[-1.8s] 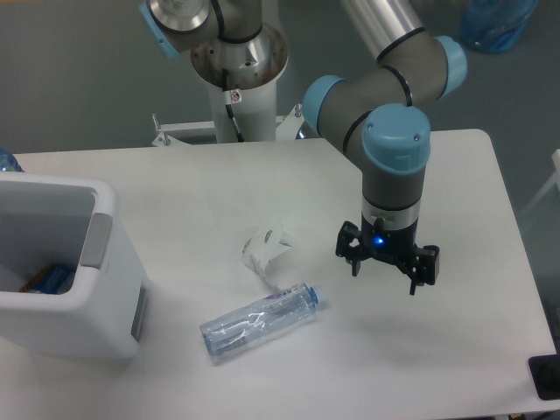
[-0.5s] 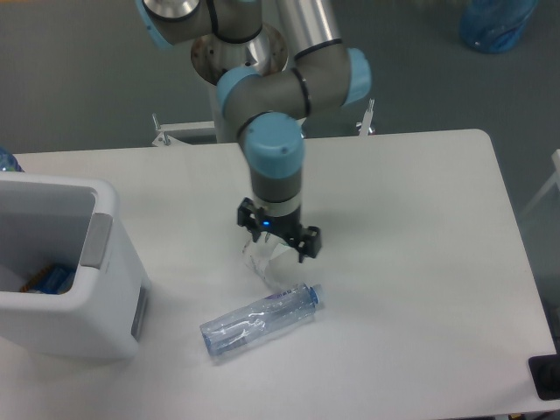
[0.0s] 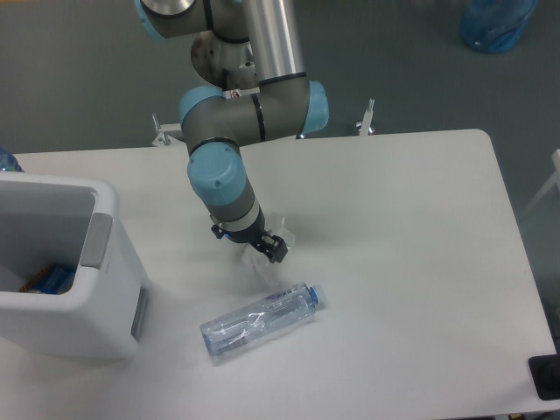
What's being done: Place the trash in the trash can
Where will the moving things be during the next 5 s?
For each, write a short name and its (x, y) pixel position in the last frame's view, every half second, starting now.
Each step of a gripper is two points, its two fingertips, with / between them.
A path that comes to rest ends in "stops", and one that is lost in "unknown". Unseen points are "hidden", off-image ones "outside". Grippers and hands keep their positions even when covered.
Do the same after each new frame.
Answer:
crumpled white wrapper: (269, 253) (271, 256) (268, 260) (228, 271) (147, 261) (53, 244) hidden hidden hidden hidden hidden
gripper: (272, 258)/(245, 242) (253, 258)/(253, 258) (248, 256)/(248, 256) (225, 274)/(225, 274) (139, 251)/(139, 251) (36, 229)/outside (54, 240)/outside (180, 287)/(117, 250) (278, 312)/(232, 281) (252, 332)/(216, 297) (222, 341)/(195, 304)

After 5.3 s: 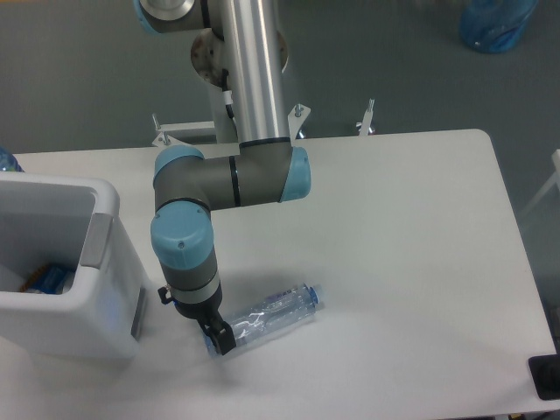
clear plastic bottle: (261, 320) (261, 320) (259, 322) (258, 323) (254, 347) (209, 359) (124, 346) (45, 324) (33, 292) (26, 262) (44, 279)
gripper: (221, 349)/(193, 312) (226, 353)/(199, 317) (236, 357)/(211, 326) (235, 358)/(218, 339) (242, 386)/(222, 368) outside/(178, 408) (90, 393)/(53, 366) (38, 352)/outside outside outside (47, 264)/(0, 200)

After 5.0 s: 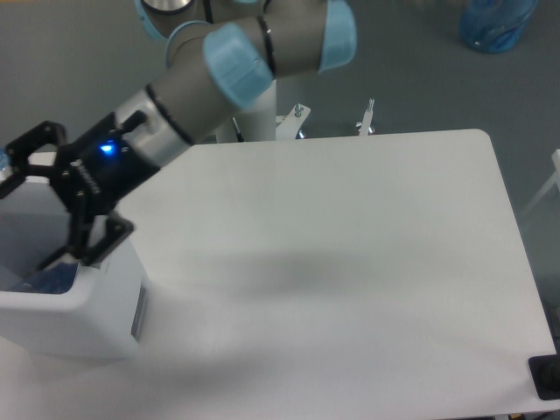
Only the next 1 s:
gripper: (47, 264)/(0, 200) (203, 287)/(143, 238) (338, 322)/(276, 291)

